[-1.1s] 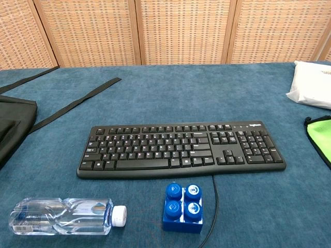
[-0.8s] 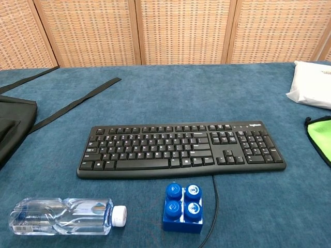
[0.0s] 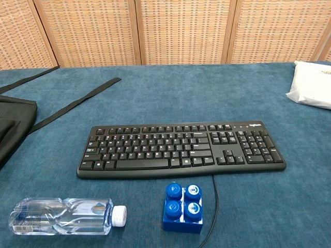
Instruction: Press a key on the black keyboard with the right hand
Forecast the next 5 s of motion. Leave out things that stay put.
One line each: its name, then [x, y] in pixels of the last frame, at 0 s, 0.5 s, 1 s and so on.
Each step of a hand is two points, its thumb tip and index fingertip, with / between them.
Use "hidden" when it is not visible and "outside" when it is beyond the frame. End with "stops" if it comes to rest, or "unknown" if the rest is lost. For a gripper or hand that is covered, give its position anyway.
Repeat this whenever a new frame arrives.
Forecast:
silver and black robot hand: outside outside [330, 118]/[320, 83] [330, 148]/[293, 116] [309, 154]/[270, 125] [299, 151]/[264, 125] [299, 153]/[266, 128] [300, 158]/[266, 133] [293, 162]/[261, 136] [292, 164]/[260, 138] [292, 158]/[260, 132]

